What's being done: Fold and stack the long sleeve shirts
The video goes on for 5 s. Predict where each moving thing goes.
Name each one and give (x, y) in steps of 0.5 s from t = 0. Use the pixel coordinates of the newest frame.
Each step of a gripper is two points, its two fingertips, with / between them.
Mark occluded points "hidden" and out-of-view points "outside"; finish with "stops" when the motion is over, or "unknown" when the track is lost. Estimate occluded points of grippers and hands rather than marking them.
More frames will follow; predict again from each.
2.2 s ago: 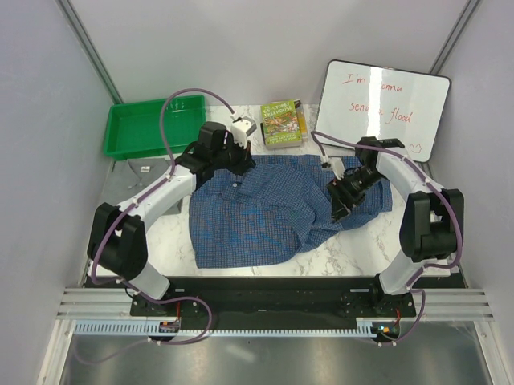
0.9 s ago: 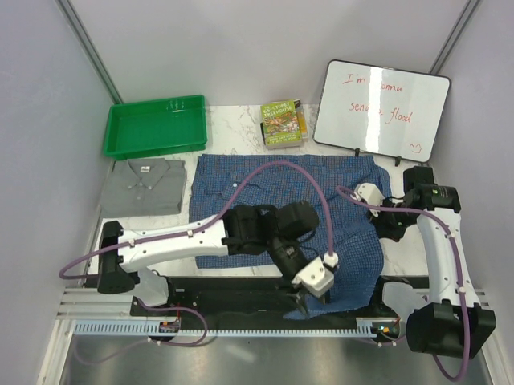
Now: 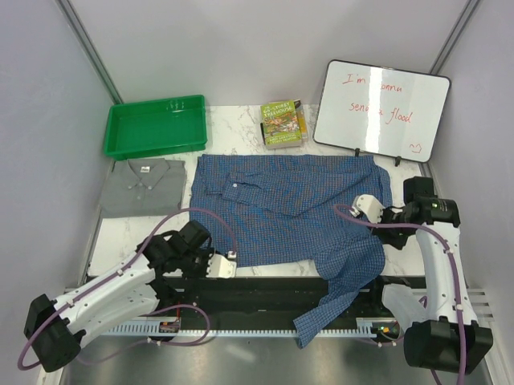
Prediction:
blue checked long sleeve shirt: (293, 221) (293, 221) (293, 221) (294, 213) (294, 205) stops
robot's left gripper: (206, 265)/(204, 273) (207, 264)/(206, 270) (202, 271)/(202, 271) (203, 231)/(203, 231) (205, 199)/(205, 199) (205, 192)/(205, 192) (202, 188)/(202, 188) (200, 198)/(200, 198) (198, 207)/(198, 207) stops
robot's right gripper: (380, 241)/(380, 241) (379, 242)/(379, 242) (383, 242)/(383, 242) (382, 215)/(382, 215) (369, 189)/(369, 189) (362, 181)/(362, 181) (359, 176)/(359, 176) (352, 178)/(354, 175) (372, 198)/(381, 192) (369, 213)/(373, 211) (366, 203)/(372, 200)

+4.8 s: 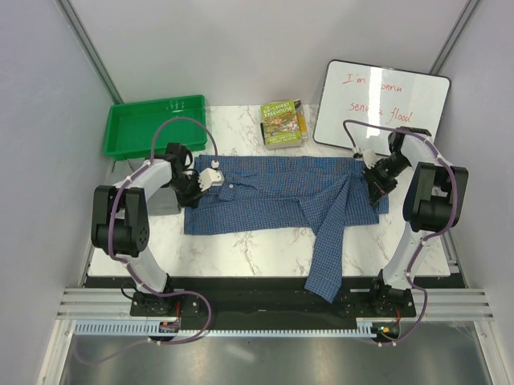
blue checked long sleeve shirt: (292, 203) (292, 203) (292, 203) (291, 203) (291, 203) (290, 202) (290, 202) (291, 204) (301, 218) stops
robot's left gripper: (196, 207)/(196, 207) (196, 206)/(196, 206) (196, 206)/(196, 206) (196, 206)/(196, 206) (194, 205)/(194, 205) (194, 204)/(195, 206) (193, 195)/(197, 203) (198, 214)/(200, 218) (204, 234)/(205, 237) (209, 222)/(211, 230) (210, 224)/(212, 232)
robot's right gripper: (370, 205)/(371, 204) (354, 179)/(363, 172) (316, 192)/(318, 179) (319, 200)/(319, 198) (321, 194)/(321, 194) (316, 194)/(319, 183) (362, 196)/(376, 186) (365, 214)/(370, 211) (383, 234)/(388, 231) (374, 210)/(384, 206) (370, 213)/(378, 211)

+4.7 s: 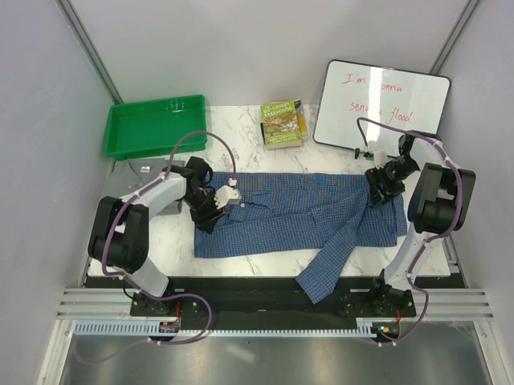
robot's left gripper: (210, 224)/(212, 232) (211, 224)/(213, 232) (209, 228)/(210, 230) (208, 231)/(208, 231) (211, 215)/(211, 215) (214, 209)/(214, 209) (214, 206)/(214, 209) (229, 195)/(232, 212) (214, 192)/(228, 213) (202, 185)/(222, 200) (203, 184)/(223, 199)
robot's right gripper: (371, 207)/(381, 204) (373, 213)/(378, 212) (374, 212)/(374, 212) (376, 213)/(376, 213) (382, 212)/(382, 212) (386, 214)/(386, 214) (384, 215)/(385, 214) (377, 201)/(387, 191) (320, 267)/(310, 251) (309, 275)/(301, 263) (309, 272)/(307, 269)

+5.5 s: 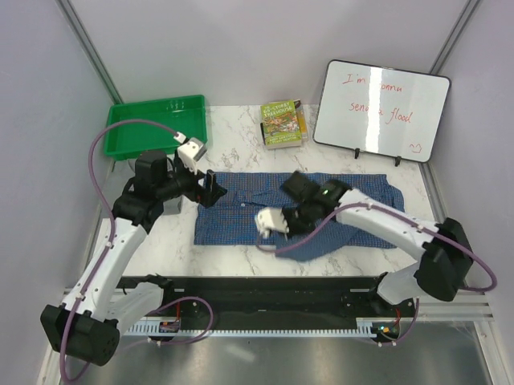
blue checked long sleeve shirt: (300, 211) (304, 201) (306, 195) (302, 203) (300, 208) stops
robot's left gripper: (206, 175)/(226, 189) (212, 164)/(230, 180) (212, 165)/(230, 181) (210, 170)/(228, 185) (205, 175)/(223, 187) (212, 193)/(227, 201) (228, 214)/(236, 217) (239, 218)/(247, 220) (246, 211)/(246, 211) (237, 209)/(237, 209) (232, 202)/(232, 202)
robot's right gripper: (293, 234)/(293, 234) (326, 126)/(326, 126) (337, 91)/(337, 91) (310, 141)/(310, 141) (277, 179)/(277, 179) (264, 203)/(276, 183) (303, 184)/(310, 176) (340, 189)/(350, 183) (349, 194)/(359, 189) (345, 195)/(353, 191) (334, 198)/(340, 195)

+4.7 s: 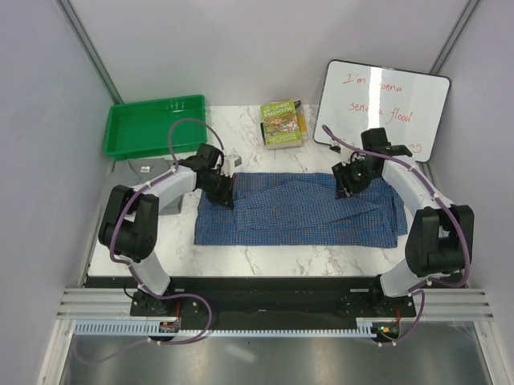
robot's left gripper: (233, 207)/(233, 207) (233, 199)/(233, 199) (236, 203)/(236, 203) (212, 201)/(230, 203) (194, 214)/(211, 209) (200, 211)/(214, 204) (205, 208)/(214, 200) (205, 209)/(214, 201) (215, 209)/(218, 207) (216, 202)/(216, 202) (235, 191)/(235, 191)
robot's right gripper: (336, 197)/(343, 193) (342, 203)/(345, 201) (374, 213)/(377, 212) (367, 211)/(374, 207) (317, 198)/(322, 194) (288, 198)/(292, 196) (256, 194)/(259, 192) (246, 204)/(249, 203) (245, 204)/(249, 202) (274, 186)/(282, 182) (323, 202)/(331, 200)

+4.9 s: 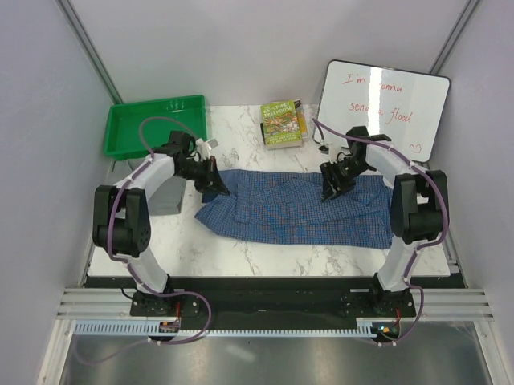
blue checked long sleeve shirt: (303, 209) (319, 209) (320, 209) (307, 212) (281, 227) (280, 228) (281, 225) (285, 223) stops
robot's left gripper: (229, 194)/(229, 194) (285, 196)/(285, 196) (293, 186)/(308, 188) (223, 165)/(238, 166) (193, 182)/(206, 182) (239, 196)/(242, 198) (239, 217)/(240, 217) (262, 241)/(263, 242) (257, 240)/(247, 266) (274, 279)/(253, 294) (261, 267)/(260, 268)
robot's right gripper: (322, 201)/(329, 198) (322, 206)/(329, 205) (321, 206)/(328, 204) (308, 209)/(313, 205) (297, 216)/(297, 205) (324, 225)/(329, 221) (326, 207)/(329, 203) (314, 186)/(320, 178) (298, 204)/(303, 199) (300, 223)/(305, 218) (303, 224)/(307, 219)

